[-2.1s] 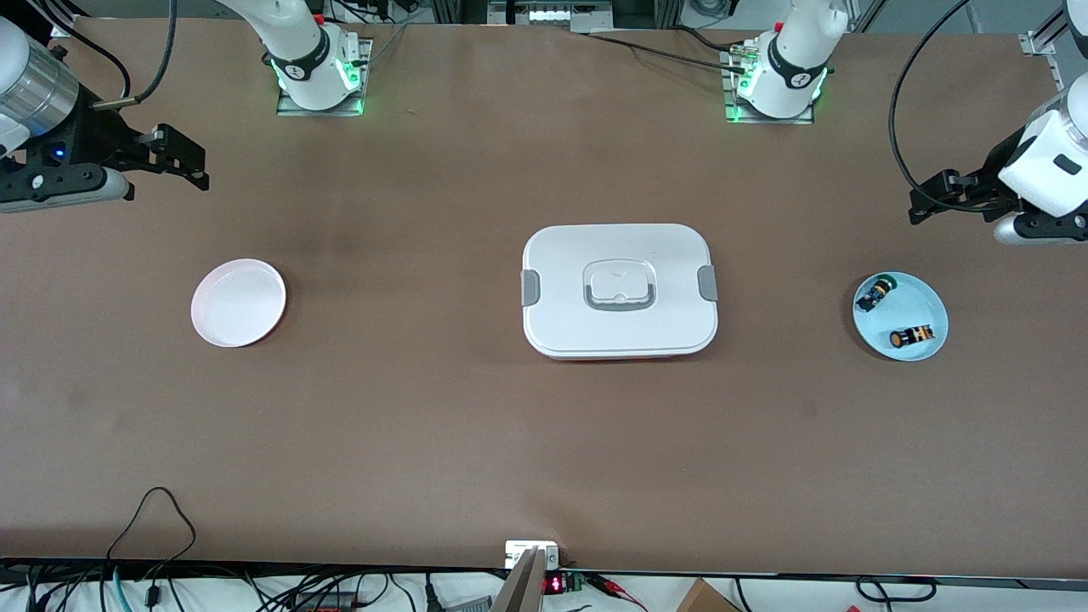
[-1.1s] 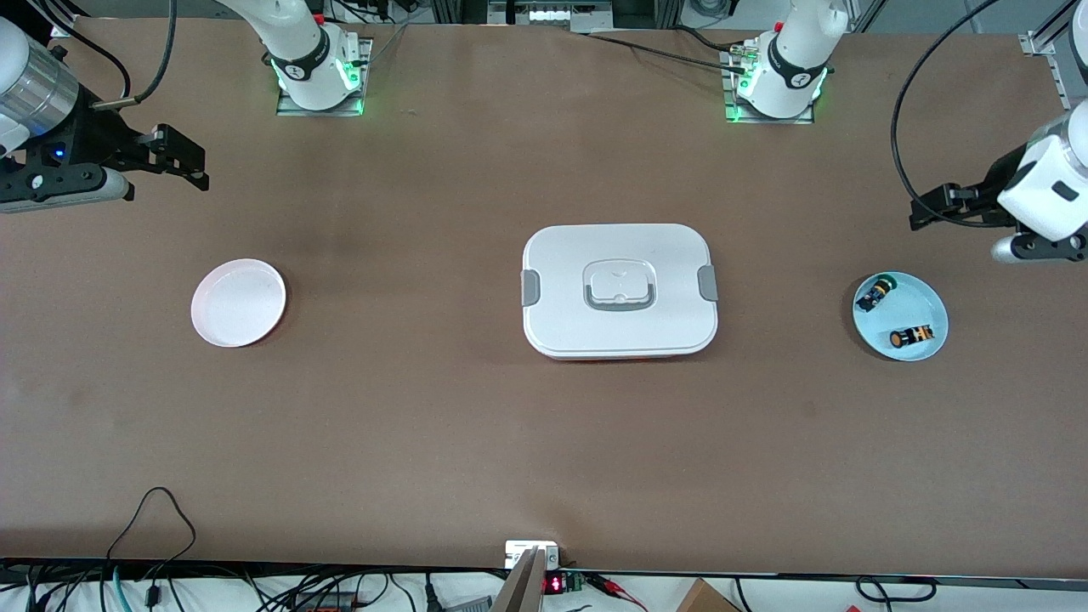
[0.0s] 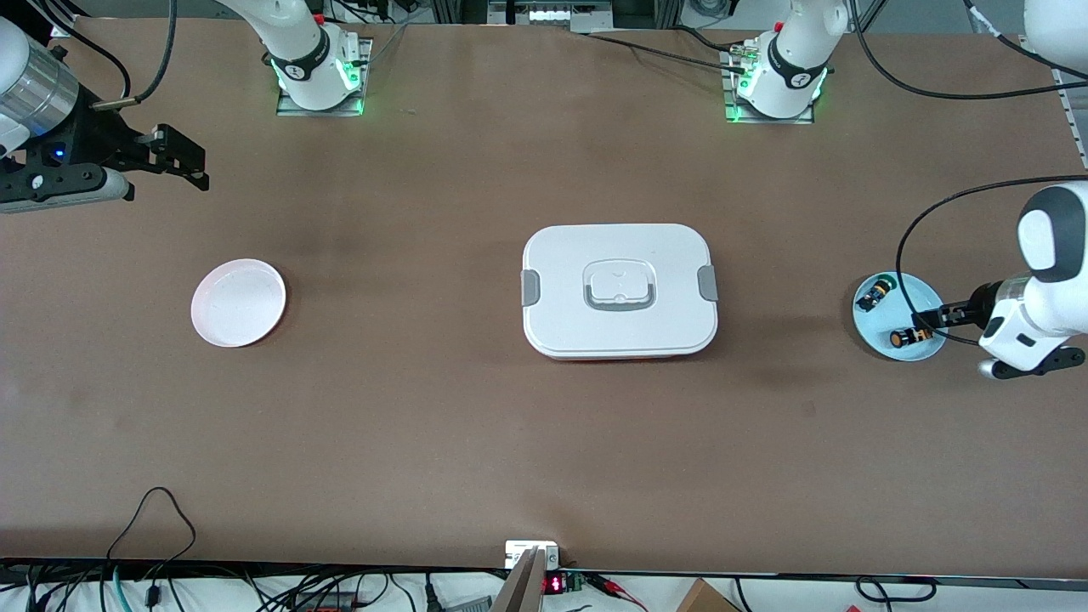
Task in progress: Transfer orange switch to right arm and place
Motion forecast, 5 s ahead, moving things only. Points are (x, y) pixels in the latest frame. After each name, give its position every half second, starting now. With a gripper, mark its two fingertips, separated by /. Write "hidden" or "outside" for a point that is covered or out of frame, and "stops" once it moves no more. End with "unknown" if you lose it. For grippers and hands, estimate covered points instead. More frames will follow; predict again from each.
orange and black switch: (911, 337) (911, 337) (911, 337) (911, 337) (911, 335) (909, 328) (901, 317) (826, 297) (728, 266) (659, 292) (570, 289)
robot's left gripper: (915, 321)/(966, 310) (911, 334)/(958, 325) (902, 341)/(946, 333) (898, 344)/(941, 338) (898, 343)/(932, 338) (893, 335)/(926, 331) (893, 318)/(929, 317) (807, 294)/(834, 298) (713, 261)/(731, 281) (642, 272)/(645, 320) (553, 265)/(555, 316)
robot's right gripper: (135, 195)/(203, 185) (135, 194)/(203, 185) (135, 194)/(203, 185) (136, 194)/(204, 185) (136, 194)/(204, 185) (136, 194)/(204, 185) (136, 194)/(204, 185) (136, 194)/(204, 185) (135, 194)/(204, 185) (124, 204)/(193, 197) (109, 209)/(178, 205)

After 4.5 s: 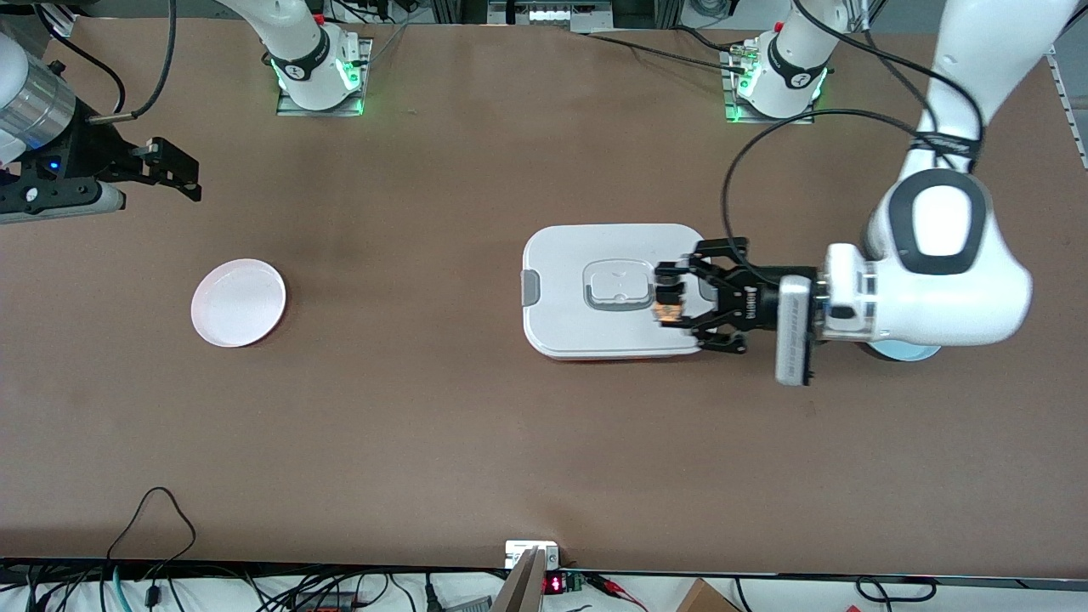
orange and black switch: (668, 292) (577, 291) (519, 269) (483, 257) (476, 257) (480, 260) (483, 262) (483, 262) (483, 262) (464, 267) (410, 269)
robot's left gripper: (655, 271)/(658, 318) (561, 268)/(564, 320) (510, 243)/(508, 291) (460, 230)/(463, 278) (463, 236)/(467, 283) (468, 240)/(472, 287) (471, 242)/(476, 289) (471, 240)/(475, 287) (472, 241)/(476, 287) (477, 233)/(483, 295) (506, 248)/(514, 312)
robot's right gripper: (126, 203)/(195, 196) (108, 209)/(177, 205) (140, 206)/(204, 194) (300, 199)/(330, 176) (379, 228)/(377, 220) (453, 253)/(444, 251) (480, 262)/(473, 262) (494, 261)/(491, 261) (503, 259)/(502, 258) (489, 265)/(486, 264) (429, 268)/(427, 265)

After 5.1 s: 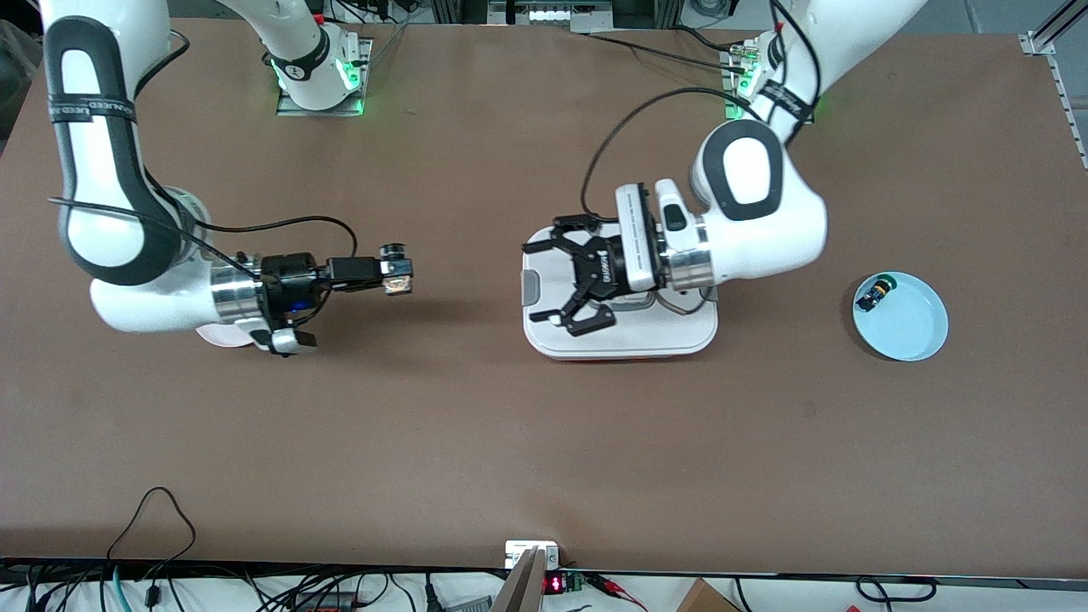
orange and black switch: (396, 269) (313, 272) (254, 288) (239, 303) (247, 304) stops
robot's left gripper: (525, 255)/(531, 318) (563, 257)/(562, 317) (556, 227)/(558, 295) (567, 181)/(580, 250) (617, 179)/(647, 237) (732, 239)/(777, 283) (824, 246)/(885, 285) (889, 224)/(964, 245) (912, 198)/(985, 212) (922, 204)/(994, 214) (911, 216)/(984, 223)
robot's right gripper: (412, 269)/(412, 265) (319, 273)/(329, 265) (245, 295)/(262, 289) (228, 319)/(246, 314) (235, 312)/(252, 310) (222, 315)/(259, 309) (170, 264)/(226, 250) (105, 207)/(173, 188) (103, 214)/(173, 194) (104, 220)/(174, 201) (109, 225)/(178, 206)

